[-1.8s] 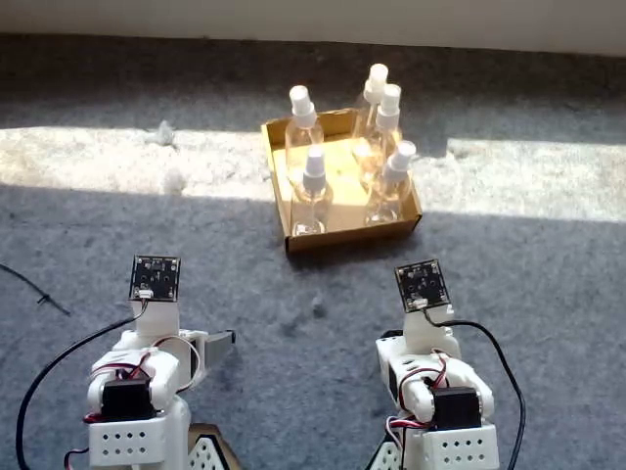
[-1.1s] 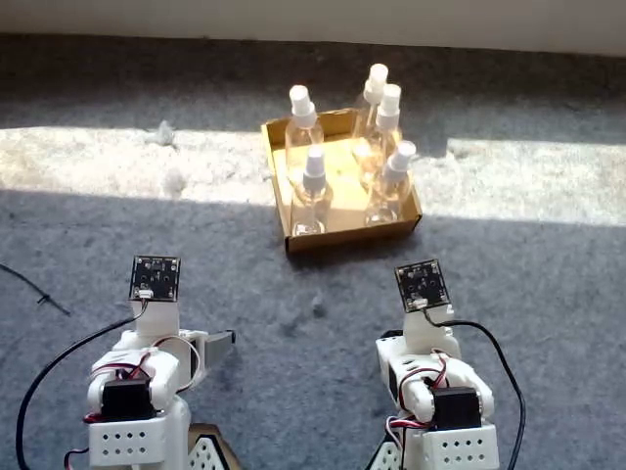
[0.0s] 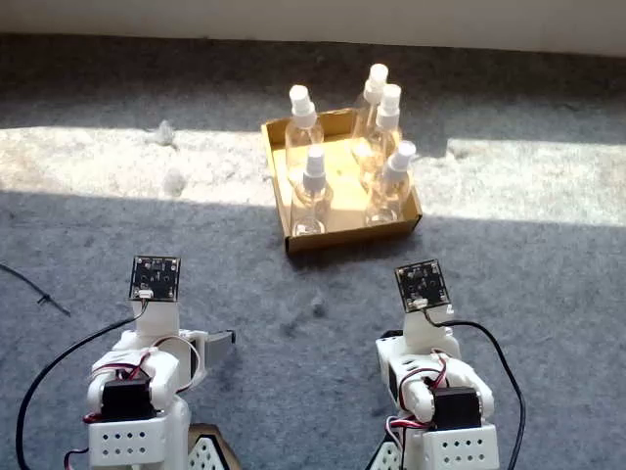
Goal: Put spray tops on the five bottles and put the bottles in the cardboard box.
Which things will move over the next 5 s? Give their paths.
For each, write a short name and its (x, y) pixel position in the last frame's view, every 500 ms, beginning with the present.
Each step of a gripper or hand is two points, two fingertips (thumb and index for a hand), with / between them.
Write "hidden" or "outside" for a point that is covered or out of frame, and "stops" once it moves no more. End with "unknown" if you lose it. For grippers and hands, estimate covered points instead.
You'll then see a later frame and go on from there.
right gripper: (407, 336)/(416, 334) (407, 336)/(416, 334) (407, 336)/(416, 334) (400, 338)/(409, 335) (394, 339)/(402, 337) (386, 342)/(395, 338) stops

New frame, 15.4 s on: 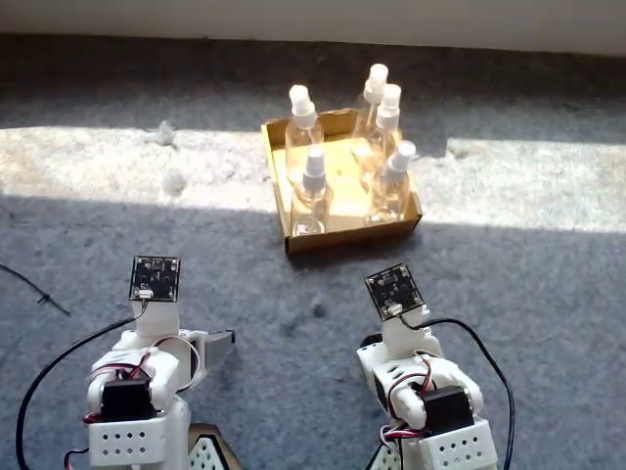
hand on the left: outside outside outside outside outside outside outside outside (412, 133)/(323, 107) (315, 102)/(298, 86) (238, 41)/(218, 24)
hand on the right: outside outside outside outside outside outside outside outside (356, 68)/(379, 34) (360, 98)/(364, 76) outside

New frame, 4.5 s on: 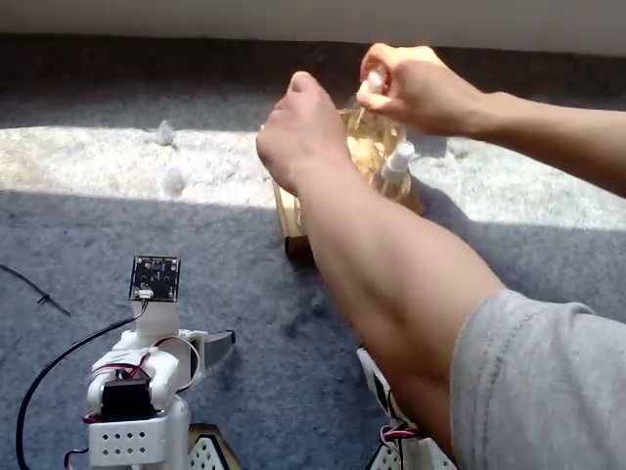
clear plastic bottle: (311, 210) hidden (337, 190) (337, 189) (336, 187) (335, 185) (335, 185) hidden (335, 185) (335, 185) hidden
clear plastic bottle: (364, 130) (360, 130) (362, 130) (363, 130) (363, 130) (363, 130) (363, 130) hidden (363, 130) (370, 133) (393, 163)
clear plastic bottle: (381, 153) (377, 158) (376, 160) (376, 160) (376, 160) (376, 160) (376, 160) (376, 160) (376, 160) (385, 155) (417, 157)
clear plastic bottle: (388, 199) (388, 199) (388, 199) (390, 170) (393, 134) (395, 98) (391, 152) (381, 135) hidden (261, 276) (262, 277)
white spray top with tube: hidden hidden hidden hidden hidden (145, 209) (169, 210) (174, 217) stops
white spray top with tube: (372, 92) hidden (262, 86) (249, 118) (233, 158) (217, 198) stops
white spray top with tube: (387, 114) hidden (279, 96) (263, 127) (244, 165) (225, 204) (226, 219) (227, 229) stops
white spray top with tube: (396, 170) (396, 170) (396, 170) (404, 135) (414, 90) (424, 46) (423, 111) (453, 164) (484, 267) (475, 281) (474, 281)
hand on the left: (315, 102)/(298, 86) (238, 41)/(218, 24) (182, 116)/(160, 104) (170, 156)/(142, 146) (168, 179)/(132, 169) (166, 203)/(122, 193) (293, 191)/(270, 158) (367, 177)/(334, 133) (306, 195)/(255, 146) (367, 172)/(294, 83) (344, 153)/(273, 106)
hand on the right: (360, 98)/(364, 76) outside (250, 110)/(239, 96) (305, 87)/(290, 75) (374, 59)/(354, 49) (443, 31)/(419, 23) (433, 109)/(416, 95) (458, 174)/(445, 152) (459, 240)/(438, 187) (385, 169)/(355, 71) (401, 165)/(386, 119)

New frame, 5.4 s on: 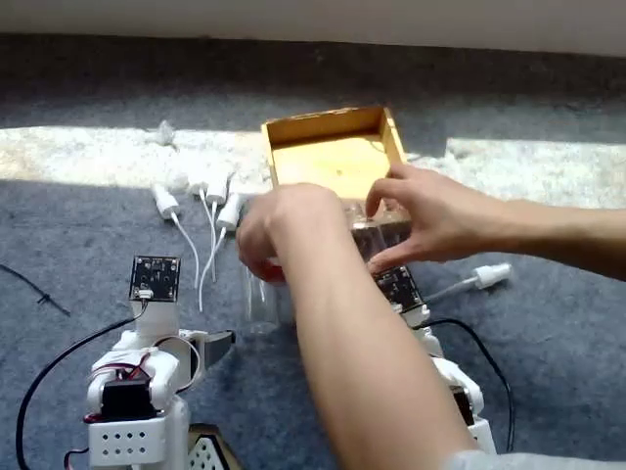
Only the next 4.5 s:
clear plastic bottle: (368, 246) (378, 269) (380, 276) stops
clear plastic bottle: (395, 235) (421, 240) (430, 243) stops
hand on the left: (318, 245)/(274, 240) (308, 206)/(259, 176) outside outside outside outside outside outside outside outside
hand on the right: (370, 266)/(370, 212) (461, 225)/(423, 151) (591, 148)/(557, 86) outside outside outside outside outside outside outside

